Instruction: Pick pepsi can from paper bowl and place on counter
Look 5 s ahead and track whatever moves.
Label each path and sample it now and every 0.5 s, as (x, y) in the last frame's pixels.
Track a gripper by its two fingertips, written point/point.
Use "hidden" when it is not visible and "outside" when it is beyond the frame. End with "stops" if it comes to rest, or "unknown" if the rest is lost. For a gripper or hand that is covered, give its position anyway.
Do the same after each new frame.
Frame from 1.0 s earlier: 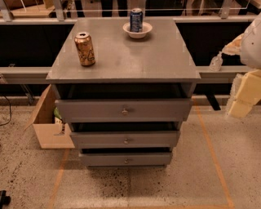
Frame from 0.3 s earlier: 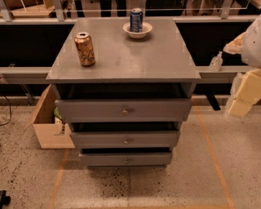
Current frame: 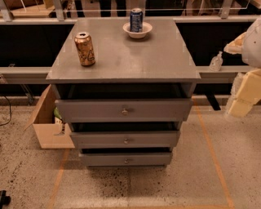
robot gripper: (231, 119)/(227, 112) (215, 99)/(214, 93) (197, 67)/(198, 62) (178, 41)/(180, 37) (166, 24)/(168, 21) (158, 17)/(160, 14) (149, 23)/(151, 19) (143, 25)/(146, 20) (136, 26)/(141, 20) (132, 24)/(138, 19) (127, 24)/(135, 19)

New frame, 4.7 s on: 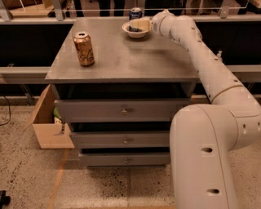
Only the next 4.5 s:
blue pepsi can: (136, 21) (136, 21) (136, 21) (136, 21) (136, 21) (131, 20) (132, 20) (132, 20) (132, 20) (130, 19)
robot gripper: (130, 24)/(137, 19) (126, 25)/(134, 19) (122, 25)/(133, 19) (119, 25)/(132, 18) (120, 24)/(133, 18) (124, 22)/(134, 18) (121, 24)/(133, 18) (120, 25)/(133, 18) (125, 23)/(135, 18) (131, 20)/(136, 18)

